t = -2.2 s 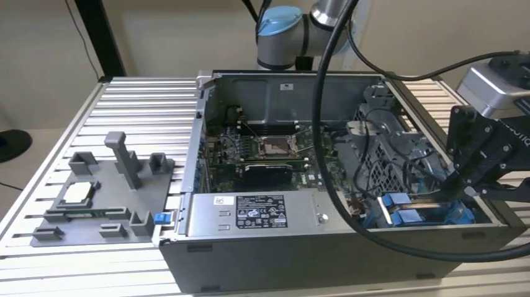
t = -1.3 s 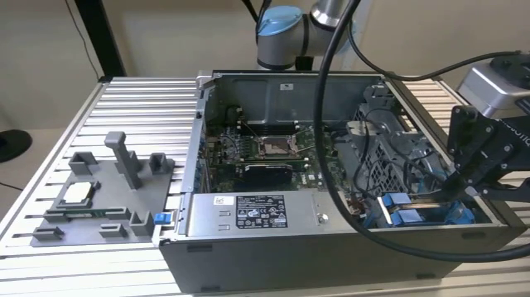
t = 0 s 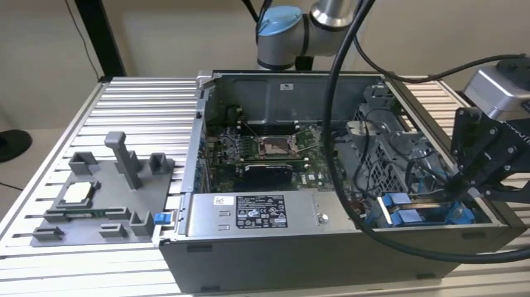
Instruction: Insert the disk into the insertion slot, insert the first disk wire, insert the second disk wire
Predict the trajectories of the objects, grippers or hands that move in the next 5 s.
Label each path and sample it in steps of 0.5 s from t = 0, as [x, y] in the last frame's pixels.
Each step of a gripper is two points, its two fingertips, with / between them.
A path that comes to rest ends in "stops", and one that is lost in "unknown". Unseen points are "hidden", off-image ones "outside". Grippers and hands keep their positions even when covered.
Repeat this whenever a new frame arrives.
gripper: [459, 192]/[459, 192] [456, 189]/[456, 189] [453, 183]/[453, 183] [452, 182]/[452, 182] [452, 182]/[452, 182] [452, 182]/[452, 182] [453, 182]/[453, 182] [456, 181]/[456, 181] [455, 182]/[455, 182] stops

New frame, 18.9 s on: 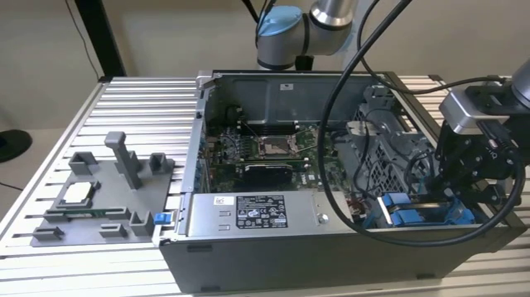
gripper: [438, 192]/[438, 192] [438, 192]/[438, 192] [438, 193]/[438, 193] [430, 165]/[458, 216] [430, 165]/[459, 215] [431, 163]/[460, 214] [438, 154]/[469, 205] [444, 144]/[477, 196] stops

